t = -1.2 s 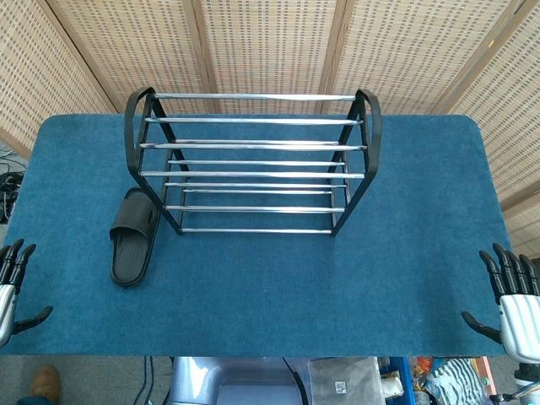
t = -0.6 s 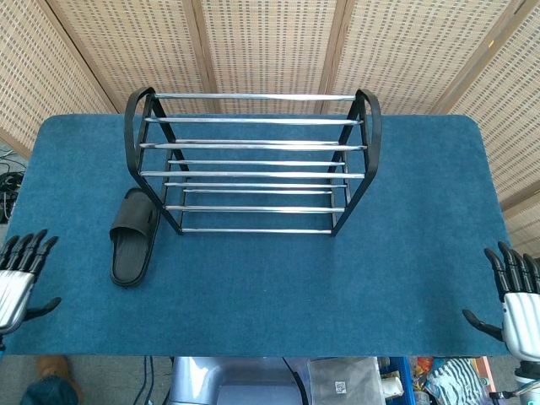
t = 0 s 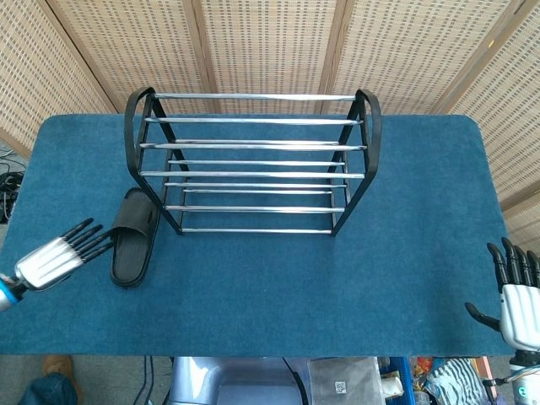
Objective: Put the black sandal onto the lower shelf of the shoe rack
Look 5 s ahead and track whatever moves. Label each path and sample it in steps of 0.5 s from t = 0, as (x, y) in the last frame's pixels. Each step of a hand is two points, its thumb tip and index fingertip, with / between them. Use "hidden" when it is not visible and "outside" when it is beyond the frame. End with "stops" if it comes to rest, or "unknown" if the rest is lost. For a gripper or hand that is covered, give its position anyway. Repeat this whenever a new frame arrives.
black sandal: (135, 237) (135, 237) (135, 237) (133, 239) (131, 241) (144, 261) (163, 287) (189, 305) (204, 283) (203, 275) (202, 248)
left robot hand: (78, 270)/(114, 243) (118, 263)/(148, 254) (126, 265)/(159, 258) (129, 266)/(158, 264) (132, 268)/(155, 272) (136, 289)/(158, 296) (146, 315)/(165, 331) (163, 330)/(185, 352) (169, 304)/(201, 330) (168, 296)/(202, 323) (173, 269)/(206, 291)
right robot hand: (466, 304)/(489, 244) (468, 300)/(492, 241) (473, 297)/(498, 238) (473, 298)/(499, 238) (472, 299)/(499, 239) (468, 303)/(493, 242) (467, 307)/(492, 245) (470, 309)/(495, 246) stops

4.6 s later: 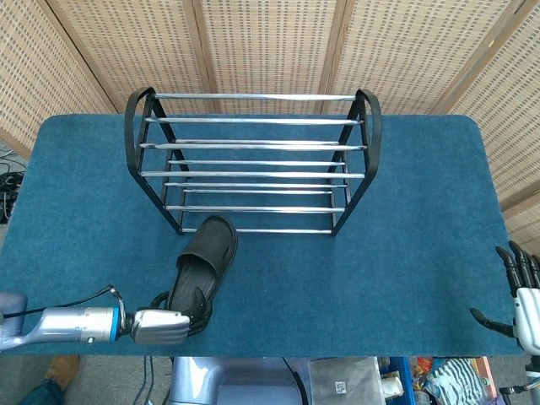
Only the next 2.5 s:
black sandal: (203, 273) (202, 241) (204, 218) (211, 207) stops
left robot hand: (169, 294)/(202, 321) (174, 263)/(207, 284) (181, 240)/(214, 255) (191, 229)/(241, 236) (185, 240)/(244, 252) (174, 277)/(206, 293)

